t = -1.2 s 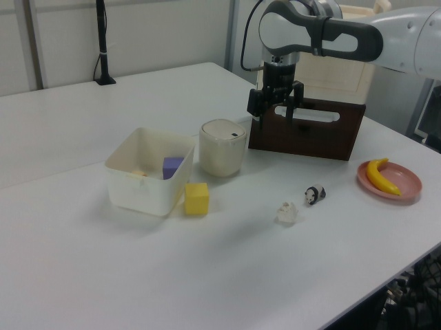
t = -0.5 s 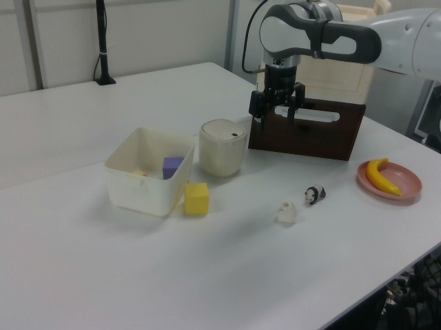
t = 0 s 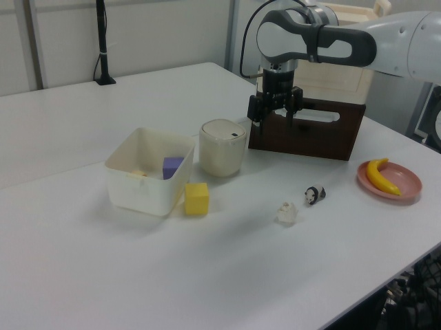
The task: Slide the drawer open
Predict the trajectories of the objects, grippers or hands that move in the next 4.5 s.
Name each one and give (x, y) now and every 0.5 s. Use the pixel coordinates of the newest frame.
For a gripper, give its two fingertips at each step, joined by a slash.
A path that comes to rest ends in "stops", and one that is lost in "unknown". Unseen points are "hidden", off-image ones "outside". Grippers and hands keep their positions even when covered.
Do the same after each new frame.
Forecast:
brown drawer with white handle: (309, 111) (309, 111) (309, 111) (309, 111) (309, 111) (309, 111) (309, 112) (309, 115) (310, 124) (311, 128)
gripper: (288, 126)/(260, 133) (290, 124)/(265, 132) (308, 112)/(290, 124) (308, 101)/(295, 116) (302, 103)/(291, 120) (305, 109)/(296, 125) (302, 116)/(300, 120) (303, 121)/(301, 125) (307, 135)/(306, 139) (306, 132)/(301, 147)

